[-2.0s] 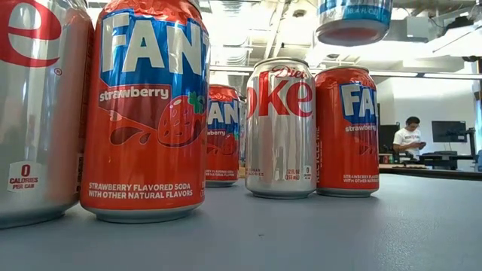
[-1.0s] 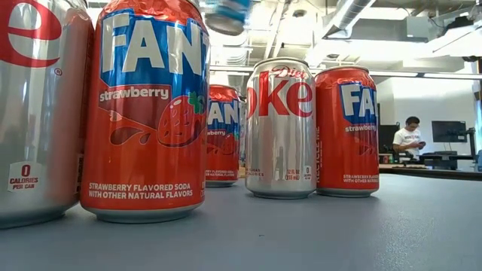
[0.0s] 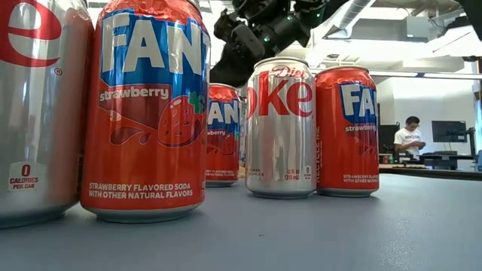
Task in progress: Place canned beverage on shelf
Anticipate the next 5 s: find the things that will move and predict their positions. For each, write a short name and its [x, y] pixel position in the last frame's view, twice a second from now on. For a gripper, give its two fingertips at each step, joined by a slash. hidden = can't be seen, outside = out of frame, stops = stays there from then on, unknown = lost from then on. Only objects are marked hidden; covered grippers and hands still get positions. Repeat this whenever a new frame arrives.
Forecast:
right gripper: [197, 86]/[206, 92] [199, 91]/[208, 96] [199, 92]/[208, 97] [193, 92]/[205, 97] [187, 92]/[202, 98] [188, 82]/[204, 89] [188, 58]/[203, 68] outside outside outside outside

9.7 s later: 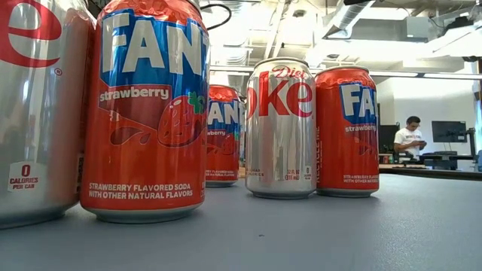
right gripper: [344, 2]/[347, 5] [344, 2]/[347, 5] [344, 3]/[347, 6] [345, 3]/[348, 7] [345, 3]/[348, 7] [345, 3]/[348, 7] [345, 3]/[348, 7] [340, 8]/[343, 12] [305, 3]/[308, 8] outside outside

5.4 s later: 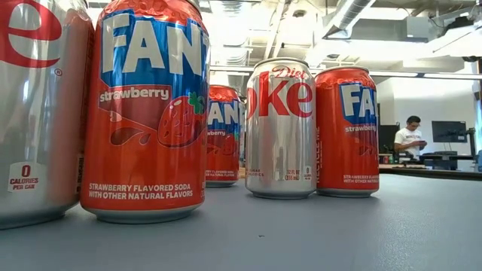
silver Diet Coke can: [281, 129] [281, 129] [281, 129] [281, 129] [279, 129] [279, 129] [280, 129] [280, 129] [281, 129] [285, 129] [274, 116]
red strawberry Fanta can: [346, 132] [346, 132] [346, 132] [346, 132] [346, 132] [346, 132] [346, 132] [346, 132] [346, 132] [348, 132] [361, 133]
right gripper: outside [344, 4]/[339, 10] [292, 19]/[285, 45] [246, 26]/[243, 49] [265, 52]/[255, 58] [270, 59]/[261, 63] [268, 53]/[264, 64] [268, 58]/[266, 69] [271, 81]/[267, 81] [281, 77]/[274, 81] [271, 77]/[263, 79]

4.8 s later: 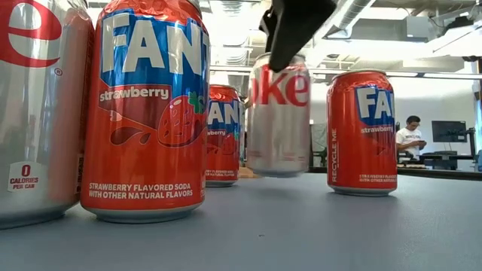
silver Diet Coke can: [279, 116] [268, 117] [240, 71] [196, 74] hidden hidden hidden hidden hidden hidden hidden
right gripper: [275, 72]/[267, 75] [264, 84]/[258, 84] [240, 35]/[242, 42] [197, 41]/[205, 48] [194, 62]/[203, 69] [190, 83]/[201, 89] outside outside outside outside outside

